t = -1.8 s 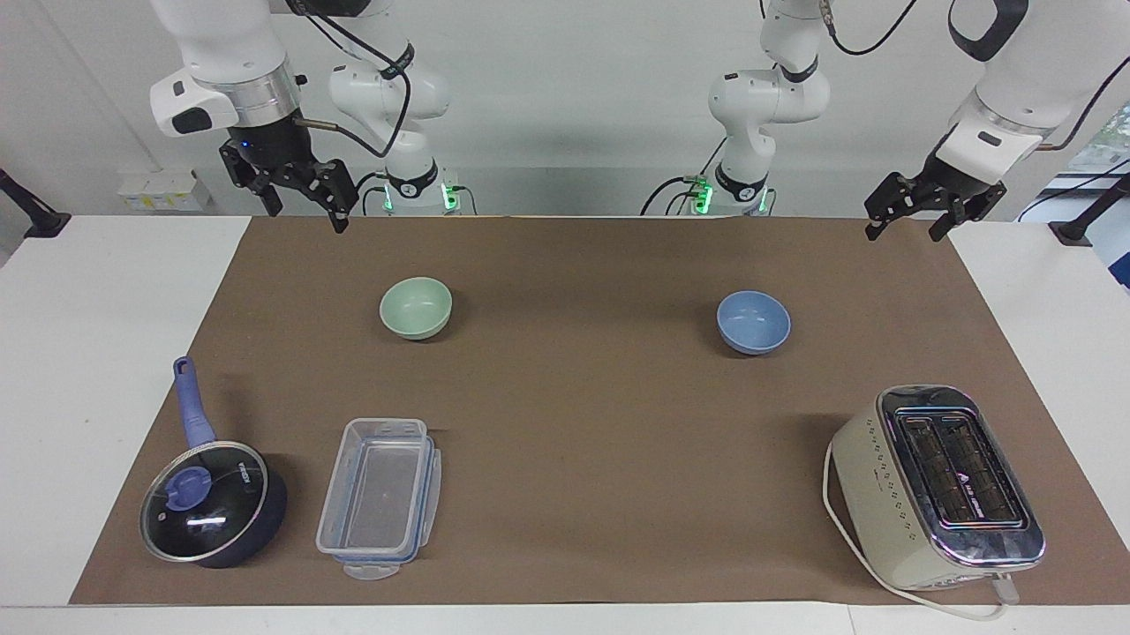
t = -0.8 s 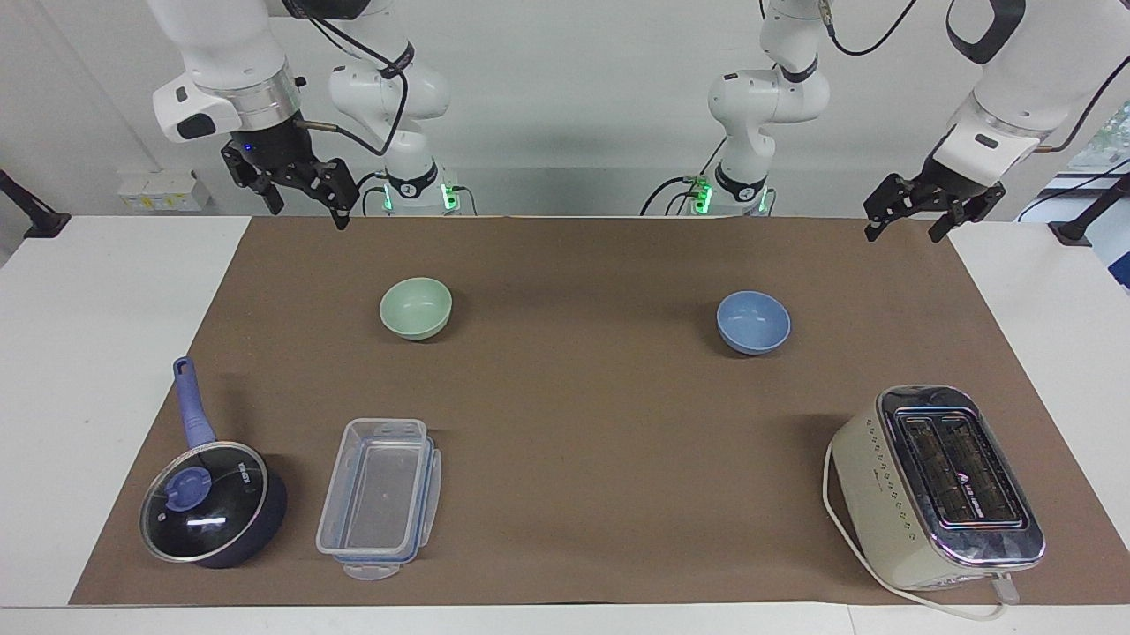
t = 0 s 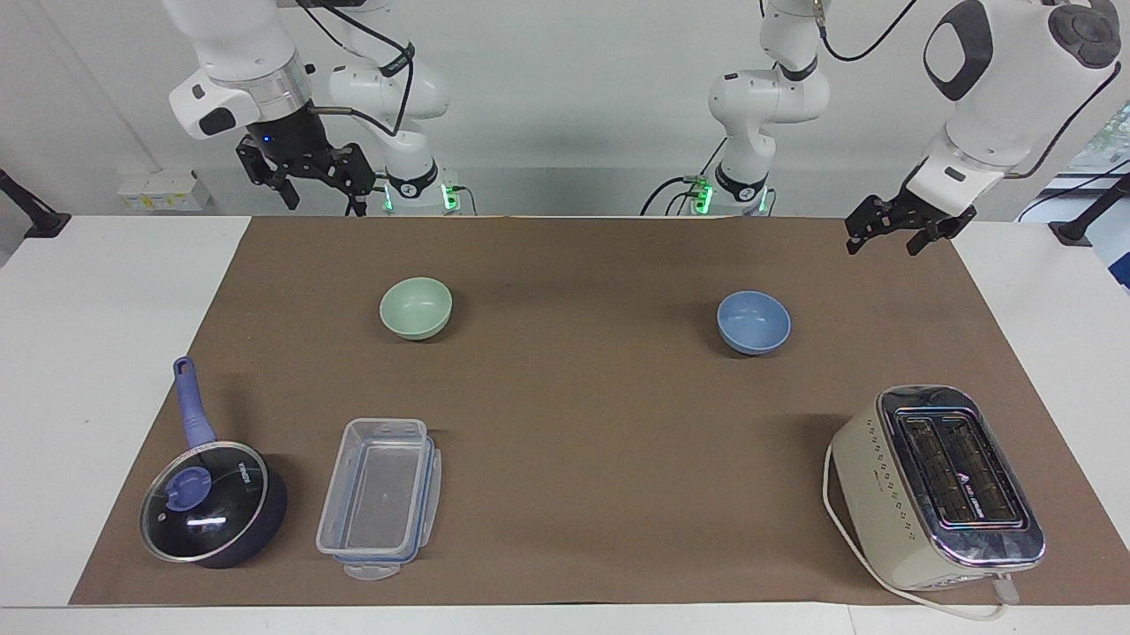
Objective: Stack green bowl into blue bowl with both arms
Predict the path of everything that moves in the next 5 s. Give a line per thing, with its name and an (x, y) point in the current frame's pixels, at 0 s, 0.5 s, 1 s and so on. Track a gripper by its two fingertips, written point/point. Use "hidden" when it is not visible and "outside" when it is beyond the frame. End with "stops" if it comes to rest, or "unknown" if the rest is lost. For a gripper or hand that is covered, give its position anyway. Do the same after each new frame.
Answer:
blue bowl: (754, 323) (754, 323) (754, 323) (754, 323) (755, 321) (764, 318) (782, 295) (763, 285) (686, 278) (620, 291) (598, 310)
right gripper: (851, 252)/(913, 254) (826, 272)/(885, 273) (797, 296)/(852, 296) (774, 310)/(823, 312) (782, 318)/(800, 320) (794, 318)/(801, 318) (816, 296)/(822, 296) (798, 287)/(804, 287) (720, 280)/(725, 280) (651, 292)/(656, 292) (625, 308)/(634, 309)

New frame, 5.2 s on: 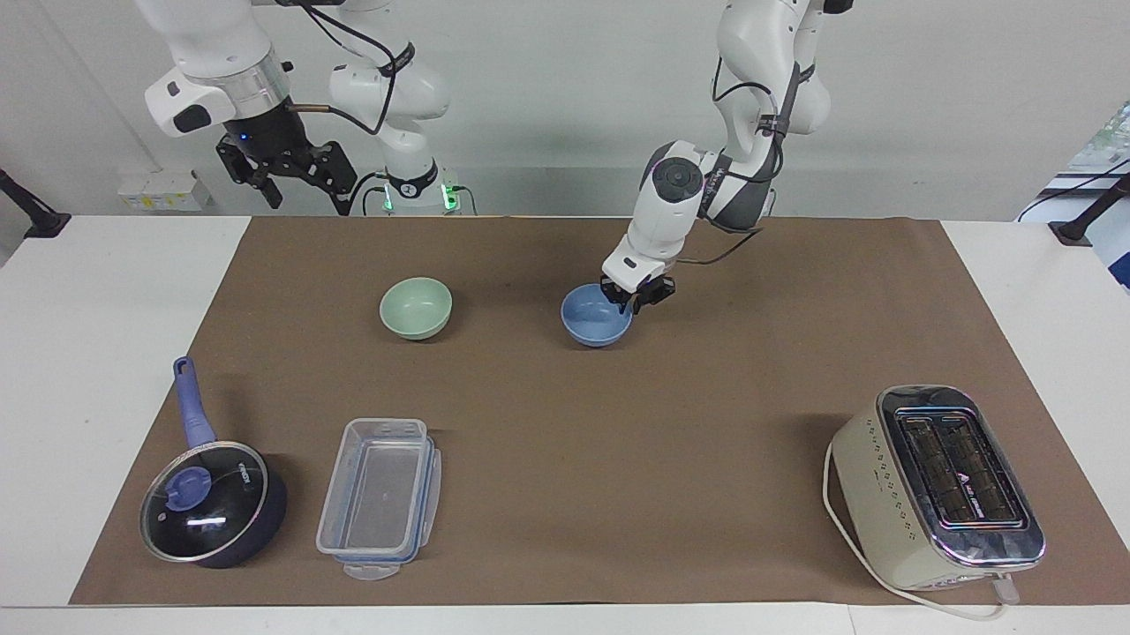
left gripper: (275, 208)/(343, 215) (275, 208)/(343, 215) (275, 208)/(343, 215) (275, 208)/(343, 215) (275, 208)/(343, 215) (293, 245)/(356, 252) (327, 292)/(383, 298) (351, 308)/(401, 311) (362, 313)/(407, 314) (372, 314)/(404, 312) (392, 313)/(397, 313)
right gripper: (621, 312)/(634, 314) (646, 310)/(690, 310) (721, 303)/(777, 302) (826, 297)/(886, 296) (883, 271)/(943, 269) (894, 243)/(956, 241) stops

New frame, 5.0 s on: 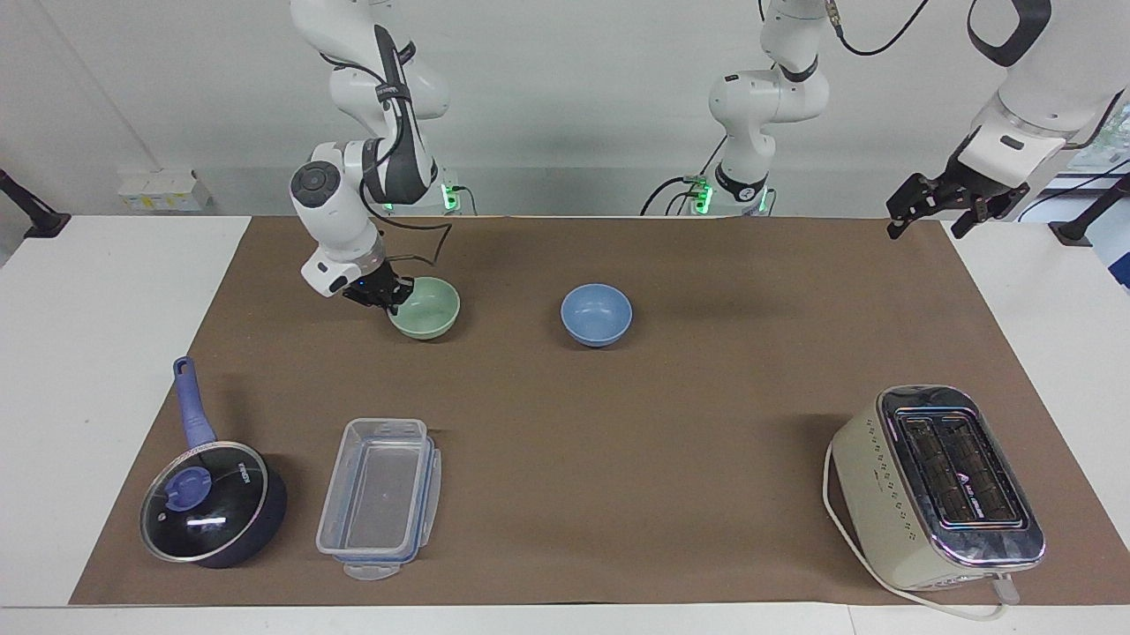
green bowl: (424, 309) (450, 300) (528, 281) (576, 284) (596, 296) (596, 305) stops
left gripper: (390, 314)/(395, 314) (415, 307)/(420, 307) (493, 288)/(498, 288) (541, 289)/(546, 289) (561, 301)/(566, 301) (560, 310)/(566, 309) (555, 312)/(568, 310) (536, 309)/(568, 307) (455, 290)/(511, 289) (341, 255)/(406, 260) (299, 215)/(369, 225)

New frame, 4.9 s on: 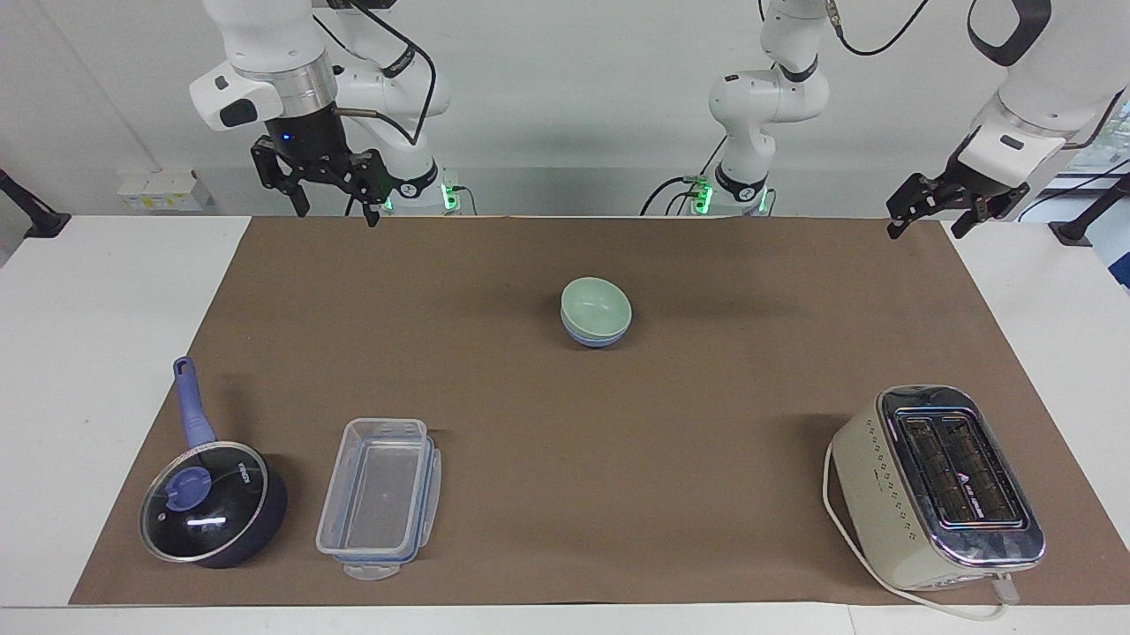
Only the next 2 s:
left gripper: (302, 215)/(373, 226) (286, 214)/(357, 224) stops

